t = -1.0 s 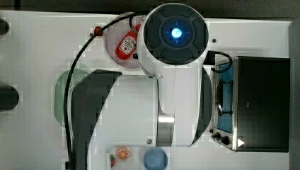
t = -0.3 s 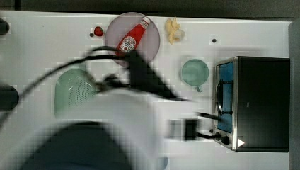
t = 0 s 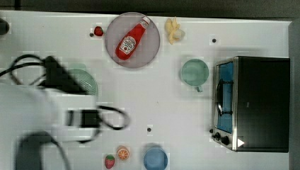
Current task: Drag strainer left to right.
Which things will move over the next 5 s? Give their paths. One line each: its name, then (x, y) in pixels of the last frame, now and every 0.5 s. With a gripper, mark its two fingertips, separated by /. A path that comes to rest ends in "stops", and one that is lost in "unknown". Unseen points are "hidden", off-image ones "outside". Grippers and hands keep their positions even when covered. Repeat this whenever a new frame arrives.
green oval strainer: (76, 98) (76, 98) (76, 98) (77, 99) (78, 100) (80, 99) (80, 98) (100, 97) (119, 96) (134, 98) (147, 99)
gripper: (91, 122)/(66, 95) (50, 121)/(39, 96) (54, 114)/(51, 91) (62, 111)/(62, 91) (81, 113)/(82, 95) (81, 112)/(83, 93) (94, 108)/(96, 89) (118, 108)/(120, 89) (135, 104)/(136, 85) (155, 104)/(155, 85) (166, 106)/(165, 88)

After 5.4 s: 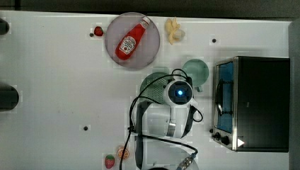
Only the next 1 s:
gripper: (173, 108)/(171, 89) (158, 103)/(149, 83) (154, 113)/(134, 91)

